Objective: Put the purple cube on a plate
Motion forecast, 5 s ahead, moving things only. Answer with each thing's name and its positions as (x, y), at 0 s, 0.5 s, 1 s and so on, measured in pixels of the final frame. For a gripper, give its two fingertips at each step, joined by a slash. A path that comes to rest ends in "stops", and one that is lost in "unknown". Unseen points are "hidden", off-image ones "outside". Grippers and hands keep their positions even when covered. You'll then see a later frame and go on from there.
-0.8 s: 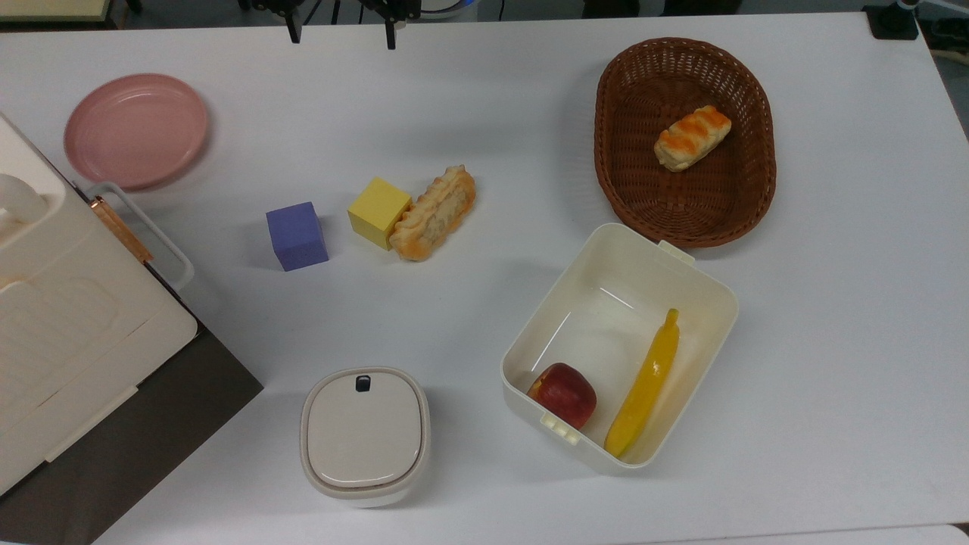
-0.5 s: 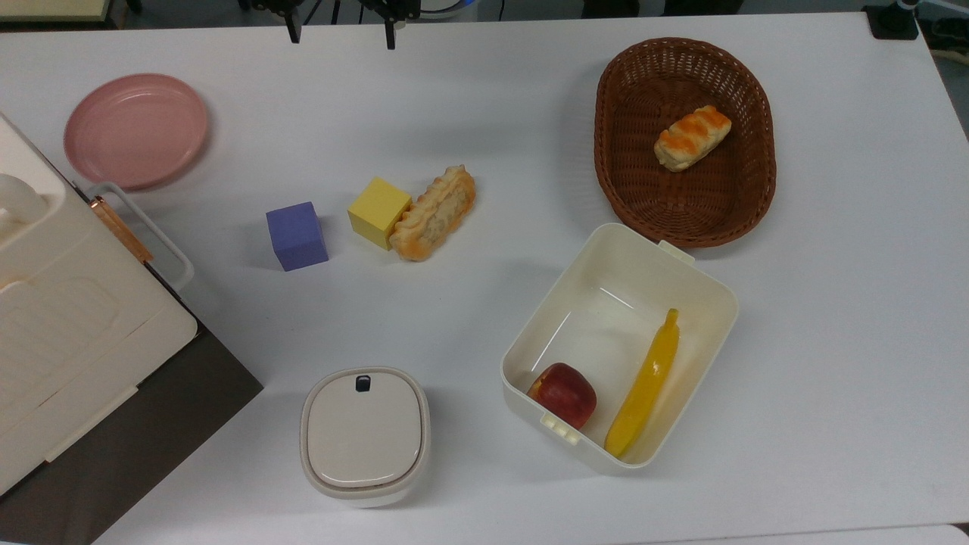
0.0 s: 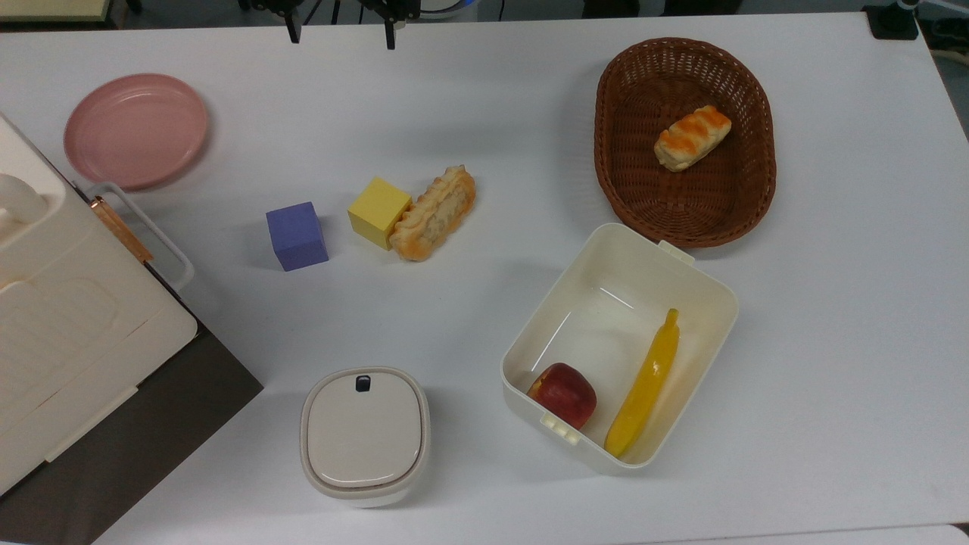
purple cube: (297, 236) (297, 236) (297, 236) (297, 236) (297, 236) (297, 236) (297, 236) (297, 236) (257, 207) (205, 167) (138, 106)
gripper: (299, 36)/(386, 42) (307, 47)/(392, 52) (290, 56)/(374, 61) (225, 114)/(304, 108) (224, 172)/(296, 165) (227, 204)/(296, 197) (228, 207)/(297, 200) (260, 235)/(325, 224) (273, 237)/(312, 231) (186, 169)/(227, 160) (116, 106)/(156, 94)

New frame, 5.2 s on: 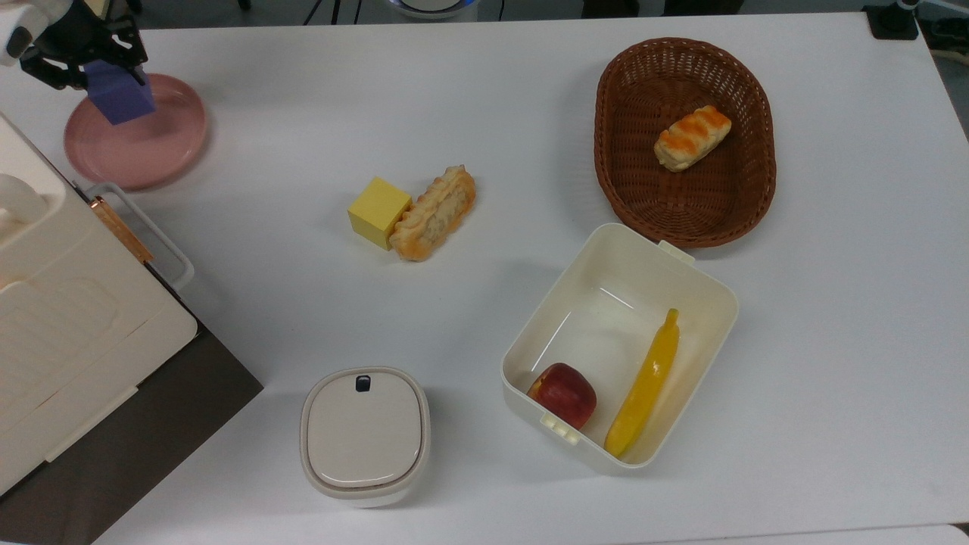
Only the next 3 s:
purple cube: (118, 89) (136, 127) stops
gripper: (99, 93)/(139, 81) (87, 107)/(142, 90) (77, 106)/(141, 87) (96, 108)/(169, 99) (181, 90)/(259, 93) (267, 39)/(351, 50) (306, 38)/(391, 44)

